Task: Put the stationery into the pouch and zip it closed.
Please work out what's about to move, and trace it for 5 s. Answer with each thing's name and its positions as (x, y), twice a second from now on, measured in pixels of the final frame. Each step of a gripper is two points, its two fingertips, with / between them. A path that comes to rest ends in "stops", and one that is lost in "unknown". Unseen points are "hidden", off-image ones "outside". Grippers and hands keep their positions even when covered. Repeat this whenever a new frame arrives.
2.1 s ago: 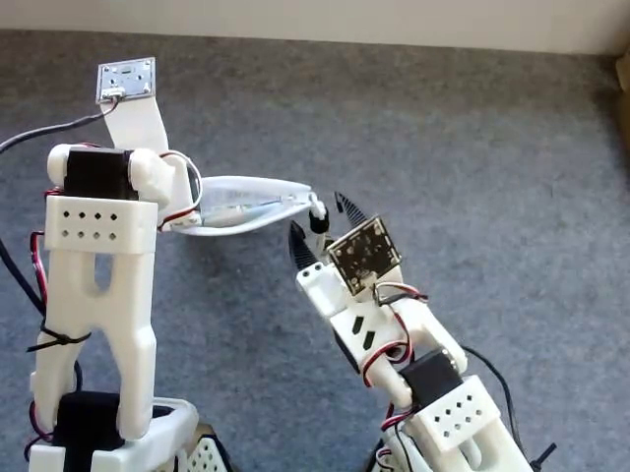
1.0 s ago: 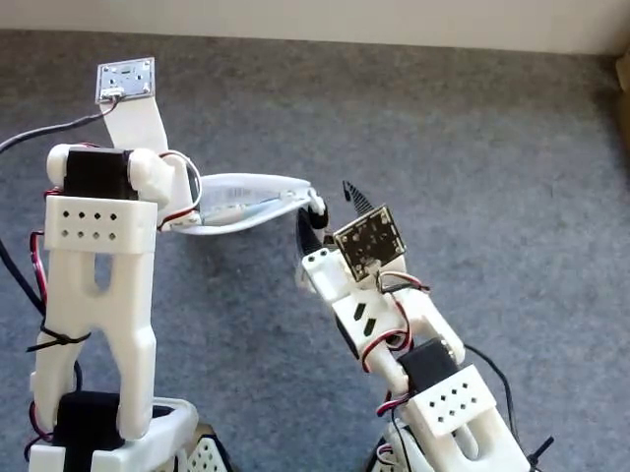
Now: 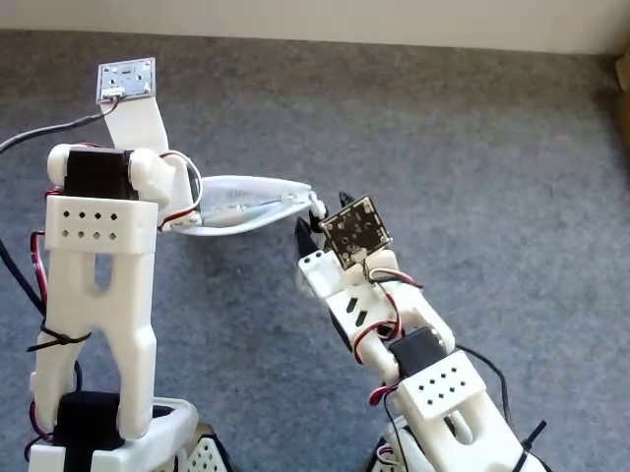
translucent white zipper pouch: (239, 206) (239, 205) (239, 206) (239, 206) (240, 208) (241, 215) (258, 226) (312, 232) (328, 228) (320, 216) (343, 223)
left gripper: (177, 213)/(188, 216) (177, 213)/(188, 216) (178, 215)/(189, 218) (178, 215)/(189, 218) (179, 215)/(190, 218) (181, 213)/(192, 217) (203, 203)/(213, 210) (276, 197)/(285, 206) (296, 195)/(306, 205) (289, 178)/(298, 188) (315, 187)/(323, 197)
right gripper: (298, 217)/(341, 192) (299, 211)/(343, 184) (299, 213)/(342, 188) (300, 212)/(328, 193) (304, 222)/(325, 208) (310, 248)/(327, 237) (316, 298)/(334, 286) (323, 306)/(350, 294) (324, 311)/(349, 298) (317, 307)/(340, 292) (321, 313)/(344, 299)

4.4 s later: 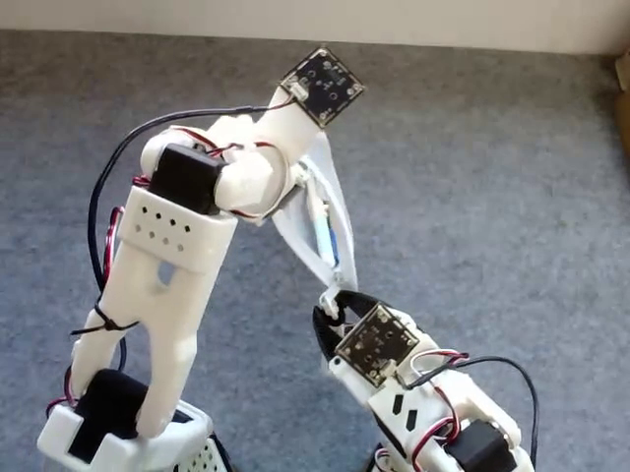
translucent white zipper pouch: (315, 214) (338, 222) (362, 229) (412, 259) (434, 249) (445, 235) (449, 232) (455, 231) (465, 228) (471, 221) (476, 214)
left gripper: (283, 176)/(293, 186) (309, 185)/(318, 195) (335, 194)/(343, 204) (378, 231)/(385, 241) (338, 208)/(346, 218) (308, 216)/(319, 228) (329, 235)/(339, 247) (355, 237)/(368, 250) (371, 231)/(390, 253) (378, 226)/(400, 252) (385, 221)/(408, 249)
right gripper: (316, 306)/(340, 291) (320, 312)/(344, 297) (325, 317)/(348, 304) (327, 319)/(349, 305) (346, 303)/(372, 291) (381, 282)/(407, 274) (389, 277)/(415, 270) (390, 277)/(417, 269) (391, 275)/(418, 268) (409, 265)/(436, 261) (430, 254)/(459, 253)

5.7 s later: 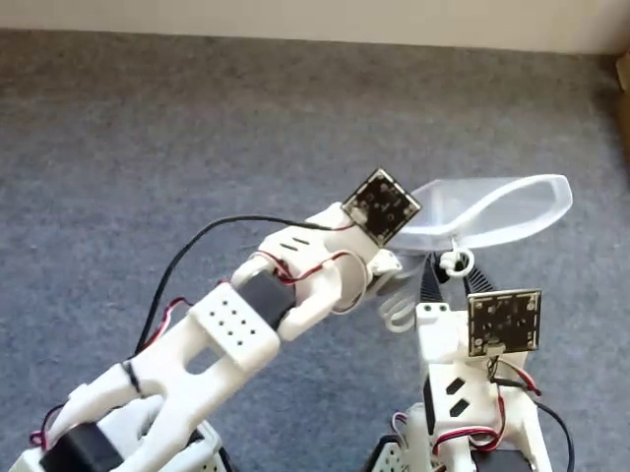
translucent white zipper pouch: (476, 214) (476, 216) (460, 210) (443, 203) (421, 210) (397, 221) (394, 224) (400, 222) (400, 224) stops
left gripper: (382, 223)/(408, 255) (391, 217)/(414, 245) (385, 221)/(405, 246) (379, 225)/(397, 247) (361, 235)/(383, 260) (341, 247)/(367, 276) (339, 251)/(362, 277) (344, 256)/(356, 272) (343, 259)/(352, 273) (341, 262)/(349, 274) (340, 264)/(349, 276)
right gripper: (430, 254)/(460, 253) (415, 255)/(445, 253) (415, 254)/(442, 250) (415, 253)/(440, 248) (404, 261)/(428, 253) (391, 270)/(415, 260) (388, 275)/(411, 266) (387, 276)/(410, 268) (386, 278)/(409, 268) (385, 280)/(408, 268) (395, 266)/(420, 254)

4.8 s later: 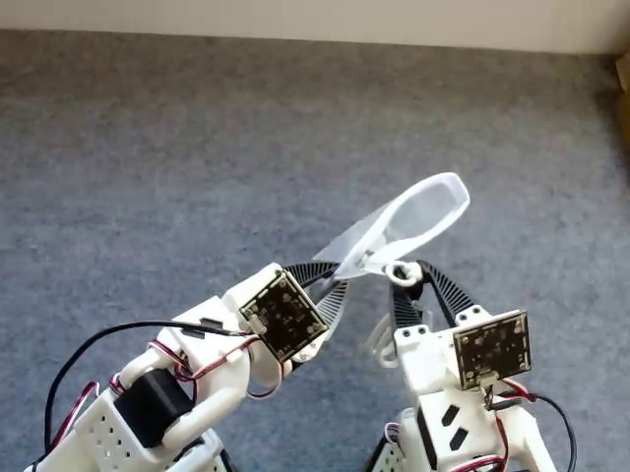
translucent white zipper pouch: (397, 226) (396, 226) (399, 222) (392, 226) (384, 229) (383, 228) (384, 229) (383, 231) (377, 218) (375, 212) (375, 211)
left gripper: (341, 264)/(349, 276) (339, 264)/(348, 275) (344, 261)/(351, 271) (341, 255)/(361, 274) (339, 249)/(370, 277) (336, 251)/(357, 275) (336, 255)/(346, 276) (338, 257)/(344, 280) (328, 248)/(340, 266) stops
right gripper: (393, 272)/(418, 260) (398, 257)/(423, 247) (411, 238)/(439, 229) (402, 249)/(428, 240) (393, 259)/(418, 251) (374, 284)/(398, 271) (355, 303)/(379, 287) (349, 292)/(371, 279) (375, 225)/(395, 218) (420, 179)/(432, 177) (453, 180)/(464, 178)

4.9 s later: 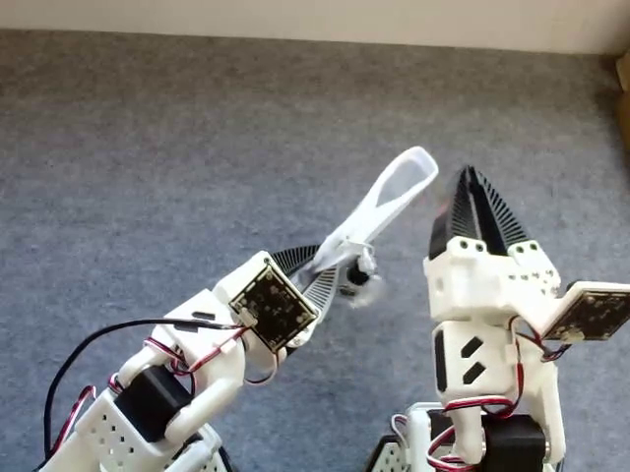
translucent white zipper pouch: (375, 211) (375, 211) (375, 211) (374, 210) (375, 209) (376, 207) (378, 209) (386, 218) (391, 226) (371, 215) (347, 197)
left gripper: (324, 245)/(338, 263) (324, 245)/(338, 263) (323, 244)/(337, 263) (323, 243)/(336, 262) (323, 242)/(336, 261) (324, 241)/(336, 258) (324, 241)/(337, 259) (329, 244)/(342, 263) (332, 246)/(344, 265) (304, 236)/(328, 253) (264, 218)/(302, 236)
right gripper: (466, 165)/(472, 166) (403, 239)/(429, 225) (355, 275)/(393, 251) (349, 252)/(379, 232) (385, 220)/(403, 209) (412, 193)/(433, 184) (427, 184)/(450, 175) (460, 184)/(486, 178) (480, 188)/(506, 185) (457, 210)/(495, 210) (430, 230)/(477, 227)

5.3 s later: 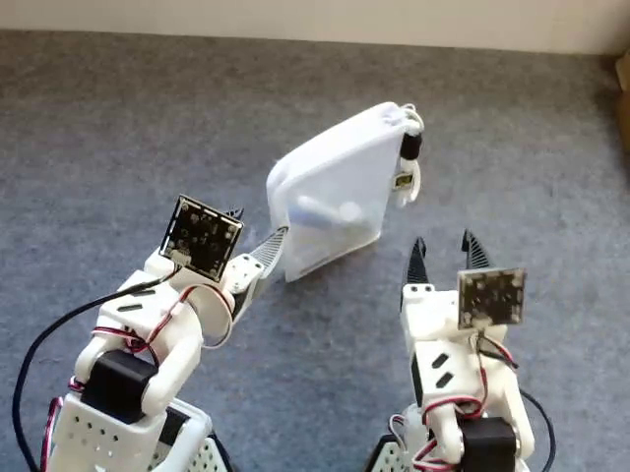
translucent white zipper pouch: (338, 188) (338, 188) (338, 188) (338, 188) (338, 188) (332, 183) (307, 167) (291, 172) (279, 176) stops
left gripper: (243, 208)/(287, 227) (169, 201)/(198, 204) (153, 226)/(172, 229) (140, 260)/(155, 262) (131, 288)/(142, 289) (131, 289)/(142, 290) (132, 290)/(143, 291) (131, 290)/(142, 291) (129, 288)/(140, 289) (124, 278)/(137, 278) (166, 284)/(178, 285)
right gripper: (419, 237)/(467, 229) (400, 284)/(443, 277) (386, 271)/(427, 263) (351, 244)/(375, 239) (318, 223)/(325, 220) (309, 227)/(314, 224) (308, 210)/(314, 207) (335, 230)/(342, 227) (360, 252)/(367, 249) (373, 277)/(379, 273) (389, 318)/(396, 314)

